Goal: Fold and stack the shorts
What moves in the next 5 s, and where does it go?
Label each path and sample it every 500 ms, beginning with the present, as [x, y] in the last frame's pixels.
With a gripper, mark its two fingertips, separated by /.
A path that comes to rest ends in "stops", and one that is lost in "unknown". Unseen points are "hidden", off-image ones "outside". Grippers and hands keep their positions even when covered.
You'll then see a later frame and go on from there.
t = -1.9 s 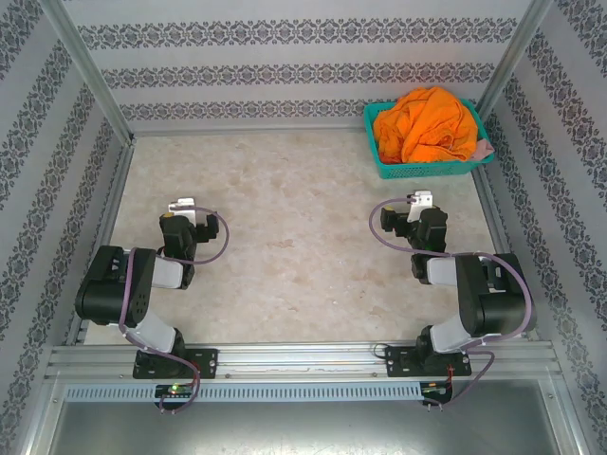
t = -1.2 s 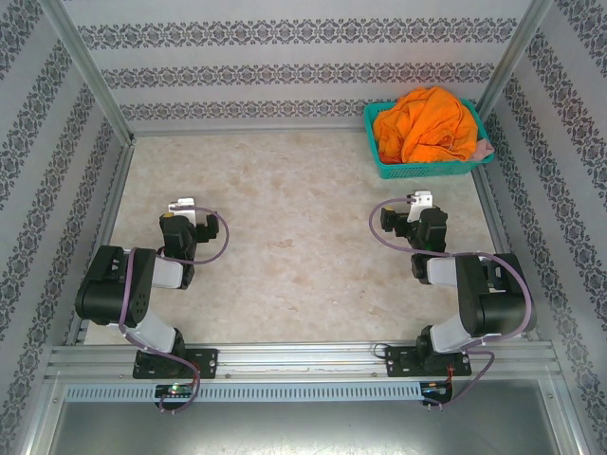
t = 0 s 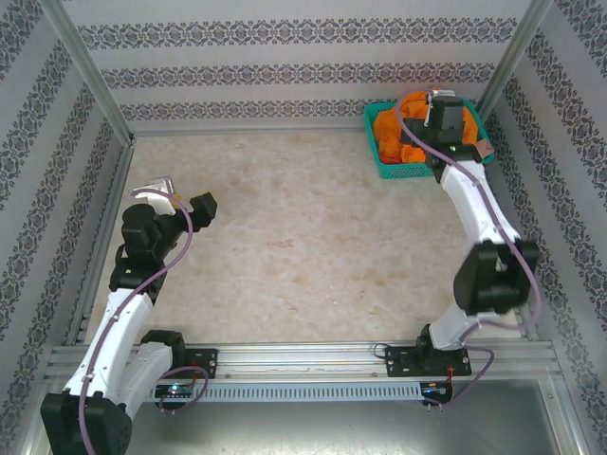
orange drawstring shorts: [426, 126] [424, 124] [421, 121] [403, 119] [332, 146] [290, 179] [293, 222] [293, 238] stops
robot's left gripper: [180, 196]/[209, 192] [193, 206]/[219, 201] [194, 207]/[218, 202] [194, 207]/[217, 202] [193, 206]/[216, 200] [187, 195]/[211, 190] [186, 202]/[210, 195] [190, 219]/[213, 208] [193, 221]/[216, 210] [196, 221]/[218, 210] [201, 223]/[222, 211]
robot's right gripper: [413, 125]/[447, 128] [411, 143]/[436, 142] [423, 147]/[423, 147] [412, 70]/[413, 70] [349, 16]/[349, 16] [305, 69]/[306, 69] [341, 223]/[353, 214] [341, 236]/[367, 232] [343, 245]/[361, 249] [343, 240]/[350, 243] [349, 229]/[349, 229]

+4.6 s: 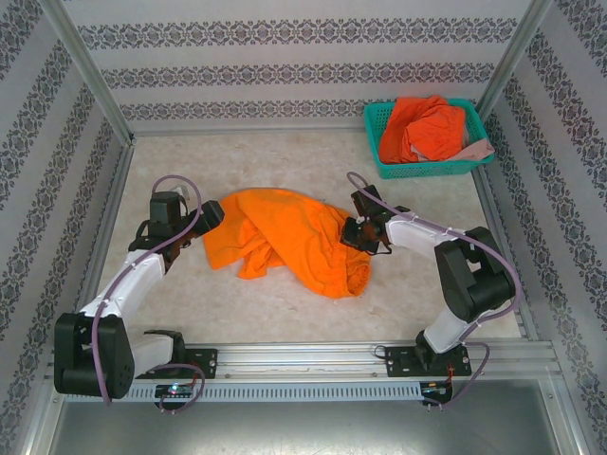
orange drawstring shorts: [291, 237] [290, 235] [288, 233] [287, 233] [282, 186] [252, 138] [269, 213] [266, 217] [270, 217] [279, 218] [280, 218]
robot's left gripper: [196, 221]/[218, 209] [202, 222]/[222, 210] [200, 209]/[220, 196] [218, 208]/[232, 197] [222, 149]/[222, 149] [174, 134]/[174, 134] [144, 210]/[173, 190] [158, 223]/[185, 202] [160, 230]/[182, 209] [174, 257]/[189, 239] [181, 260]/[188, 252]
robot's right gripper: [345, 240]/[349, 242] [347, 219]/[348, 219] [346, 216]/[346, 216] [344, 226]/[345, 226] [325, 139]/[325, 139] [334, 135]/[334, 135] [323, 245]/[342, 225] [283, 248]/[306, 244] [318, 251]/[339, 255] [333, 240]/[355, 245] [343, 251]/[366, 256]

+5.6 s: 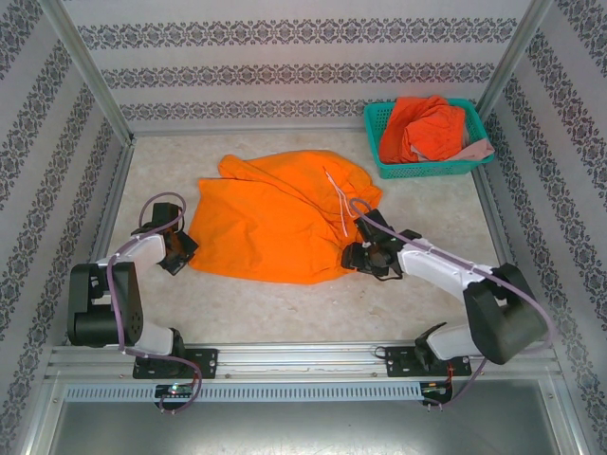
orange drawstring shorts: [282, 218] [282, 216] [278, 186] [258, 118] [234, 81] [238, 131] [250, 193] [269, 215] [252, 78] [257, 126] [262, 175]
robot's left gripper: [187, 257]/[187, 257] [188, 255]/[188, 255] [167, 191]/[167, 191] [111, 46]/[111, 46] [79, 22]/[79, 22] [63, 27]/[63, 27] [138, 221]/[138, 221] [159, 195]/[159, 195] [120, 17]/[120, 17] [110, 133]/[110, 133] [145, 234]/[145, 234]
robot's right gripper: [347, 262]/[364, 266] [354, 263]/[354, 263] [358, 193]/[358, 193] [340, 55]/[340, 55] [332, 22]/[332, 22] [348, 7]/[348, 7] [337, 212]/[338, 212] [345, 181]/[345, 181] [329, 22]/[330, 22] [339, 128]/[340, 128] [336, 228]/[336, 228]

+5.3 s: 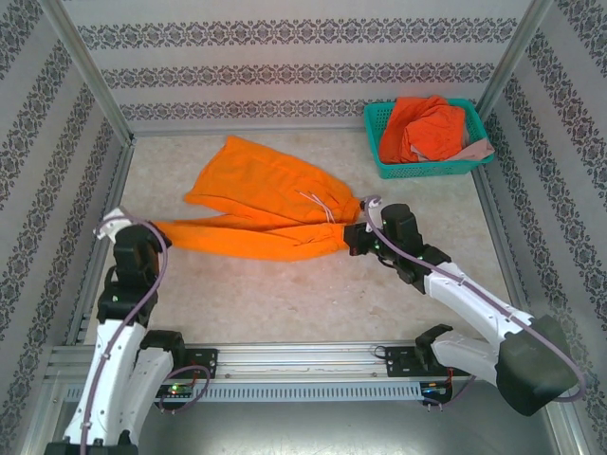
orange drawstring shorts: [266, 204] [263, 190] [266, 185] [268, 186] [269, 186] [269, 190] [262, 213] [261, 222] stops
robot's left gripper: [143, 225]/[143, 225] [163, 137]/[163, 137] [193, 115]/[193, 115] [190, 86]/[221, 77] [201, 162]/[228, 151] [206, 207]/[231, 193] [199, 245]/[224, 228] [163, 220]/[189, 200] [168, 213]/[182, 199] [181, 199]/[187, 191] [182, 187]/[182, 187]
robot's right gripper: [344, 229]/[344, 229] [361, 198]/[362, 198] [367, 187]/[368, 188] [370, 152]/[387, 169] [301, 195]/[320, 207] [312, 216]/[333, 226] [315, 228]/[338, 234] [329, 212]/[356, 216] [339, 199]/[362, 203] [337, 201]/[349, 204] [344, 199]/[344, 199]

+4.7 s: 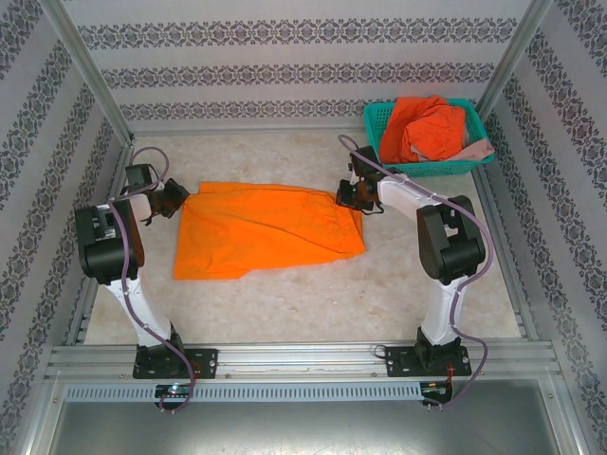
orange drawstring shorts: [264, 228] [263, 220] [263, 206] [271, 205] [273, 206] [275, 205] [277, 205] [277, 207] [277, 209] [273, 209] [260, 215]
robot's left gripper: [185, 195]/[186, 194] [177, 175]/[177, 175] [181, 151]/[181, 151] [194, 157]/[202, 150] [183, 155]/[200, 140] [221, 227]/[237, 212] [213, 230]/[227, 215] [201, 221]/[217, 205] [307, 181]/[313, 179] [345, 204]/[346, 203] [325, 232]/[325, 232]
robot's right gripper: [340, 201]/[345, 202] [351, 192]/[351, 192] [362, 188]/[362, 188] [364, 192]/[371, 197] [342, 166]/[365, 180] [325, 186]/[347, 201] [332, 182]/[352, 198] [332, 177]/[355, 192] [382, 193]/[411, 204] [373, 211]/[398, 225] [355, 219]/[373, 231]

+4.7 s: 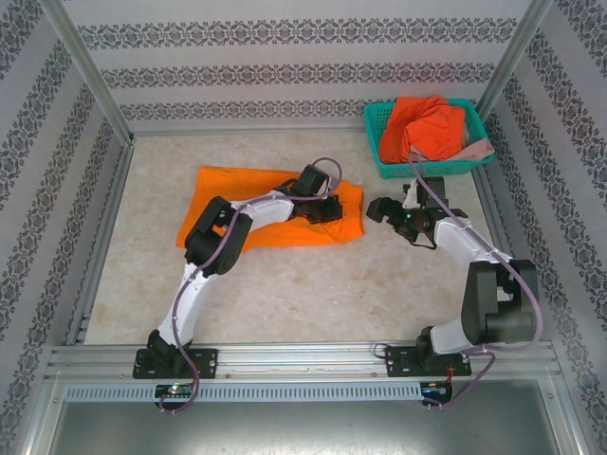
orange drawstring shorts: [270, 209] [252, 218] [252, 218] [251, 219] [294, 219] [348, 220] [358, 219] [340, 220] [330, 220] [329, 219] [325, 222]
robot's left gripper: [339, 216]/[339, 216] [324, 233]/[324, 233] [325, 233]/[325, 233] [325, 232]/[325, 232] [276, 206]/[292, 201] [251, 224]/[271, 217] [253, 229]/[273, 222] [255, 232]/[274, 224] [255, 234]/[273, 225] [256, 217]/[274, 206] [240, 204]/[257, 190]
robot's right gripper: [370, 213]/[393, 226] [341, 225]/[357, 237] [336, 220]/[347, 231] [334, 225]/[337, 229] [371, 221]/[371, 221] [429, 191]/[430, 191] [401, 182]/[402, 182] [352, 179]/[354, 179] [277, 193]/[295, 203] [306, 169]/[323, 187] [278, 215]/[296, 233]

